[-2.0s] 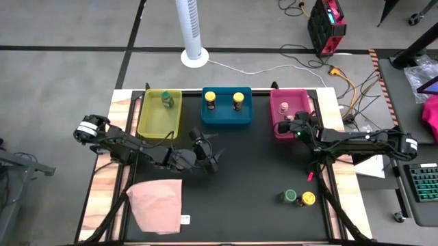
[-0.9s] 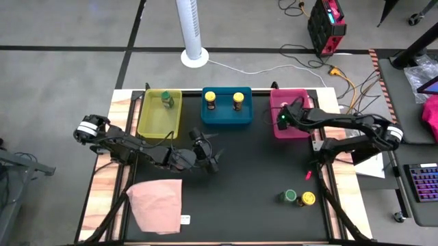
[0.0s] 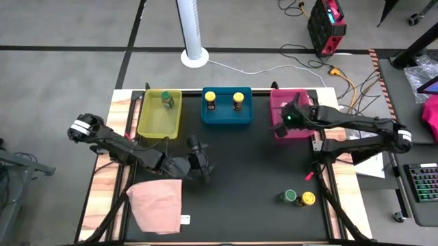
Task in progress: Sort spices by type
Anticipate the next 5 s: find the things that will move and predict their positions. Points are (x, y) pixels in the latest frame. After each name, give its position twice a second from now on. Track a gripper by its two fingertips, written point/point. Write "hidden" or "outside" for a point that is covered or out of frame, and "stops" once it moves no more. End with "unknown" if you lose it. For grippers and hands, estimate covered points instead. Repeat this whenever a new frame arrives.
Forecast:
green-capped spice jar: (287, 196) (287, 196) (287, 196) (287, 196) (287, 196) (287, 196) (287, 196) (287, 196) (285, 195) (277, 189) (243, 175)
left gripper: (209, 145)/(215, 165) (201, 148)/(202, 169) (216, 160)/(214, 181) (229, 169)/(224, 189) (231, 175)/(229, 194) (231, 175)/(229, 194) (231, 176)/(230, 195) (231, 176)/(230, 195) (232, 176)/(230, 195) (230, 175)/(228, 195) (217, 166)/(218, 188)
right gripper: (281, 112)/(283, 130) (281, 137)/(279, 157) (290, 166)/(284, 185) (298, 178)/(294, 200) (288, 186)/(285, 205) (286, 188)/(284, 205) (285, 189)/(283, 204) (284, 190)/(282, 204) (282, 190)/(281, 201) (275, 184)/(273, 196) (244, 169)/(244, 181)

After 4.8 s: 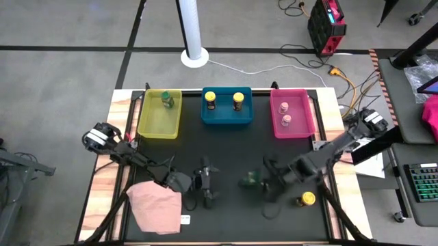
green-capped spice jar: (250, 180) (231, 165) (227, 164) (226, 163) (220, 168) (216, 174) (219, 175) (222, 175) (229, 167) stops
left gripper: (219, 170)/(219, 193) (213, 159)/(215, 178) (217, 156)/(219, 176) (219, 159)/(220, 171) (219, 163)/(219, 175) (218, 166)/(217, 180) (219, 162)/(220, 181) (219, 159)/(222, 182) (218, 158)/(224, 175) (222, 158)/(225, 176) (231, 157)/(232, 175)
right gripper: (250, 174)/(250, 186) (233, 160)/(233, 172) (229, 159)/(230, 170) (230, 156)/(231, 174) (233, 159)/(236, 179) (235, 164)/(240, 184) (230, 165)/(234, 183) (224, 167)/(227, 182) (227, 163)/(229, 175) stops

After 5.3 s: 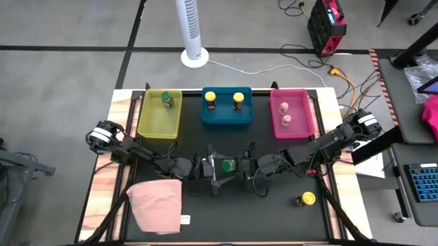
green-capped spice jar: (229, 166) (222, 160) (210, 149) (179, 126) (168, 118) (166, 112) (163, 112) stops
left gripper: (235, 159)/(237, 176) (226, 152)/(229, 166) (211, 143)/(217, 152) (178, 124)/(188, 128) (164, 117)/(175, 120) (162, 113)/(173, 116) stops
right gripper: (227, 161)/(229, 173) (232, 156)/(234, 174) (238, 152)/(239, 173) (245, 150)/(246, 167) (244, 150)/(246, 167) (244, 150)/(246, 166) (244, 149)/(245, 165) (244, 147)/(244, 162) stops

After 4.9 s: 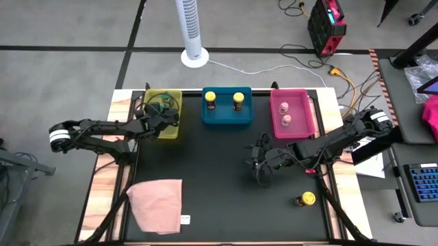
left gripper: (159, 113)/(170, 118) (159, 113)/(170, 118) (158, 113)/(173, 119) (157, 109)/(177, 118) (167, 114)/(186, 123) (177, 131)/(194, 142) (178, 141)/(192, 152) (180, 139)/(193, 149) stops
right gripper: (244, 147)/(245, 161) (244, 147)/(245, 161) (245, 147)/(245, 162) (245, 147)/(246, 163) (246, 147)/(246, 163) (252, 150)/(251, 166) (265, 154)/(261, 174) (294, 174)/(290, 193) (305, 186)/(301, 205) (303, 190)/(302, 208) (302, 193)/(301, 207)

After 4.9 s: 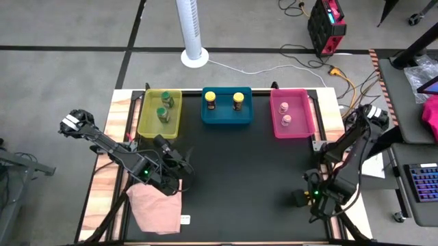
yellow-capped spice jar: (306, 200) (306, 200) (290, 186) (264, 154) (240, 121) (233, 107) (235, 107) (235, 111) (231, 112) stops
right gripper: (302, 192)/(301, 208) (302, 194)/(301, 206) (286, 181)/(287, 192) (262, 150)/(261, 160) (240, 117)/(236, 127) (234, 104)/(230, 113) (237, 103)/(233, 113) (236, 106)/(232, 116) (233, 107)/(229, 117) (235, 105)/(228, 117) (235, 100)/(229, 114)

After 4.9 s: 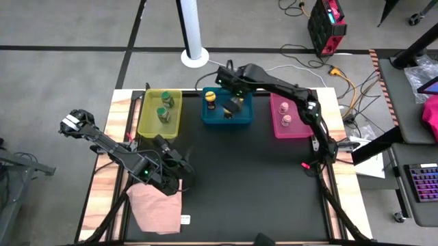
left gripper: (179, 139)/(193, 146) (181, 139)/(194, 150) (181, 139)/(194, 150) (181, 139)/(194, 150) (181, 139)/(194, 149) (181, 139)/(194, 149) (181, 139)/(194, 149) (183, 141)/(196, 153) (189, 146)/(201, 162) (189, 137)/(198, 155) (188, 124)/(192, 141)
right gripper: (237, 100)/(230, 113) (229, 101)/(224, 118) (225, 102)/(222, 118) (225, 103)/(223, 118) (225, 105)/(223, 117) (225, 105)/(223, 117) (224, 103)/(222, 118) (229, 110)/(227, 126) (239, 130)/(237, 143) (249, 140)/(250, 148) (258, 142)/(262, 146)

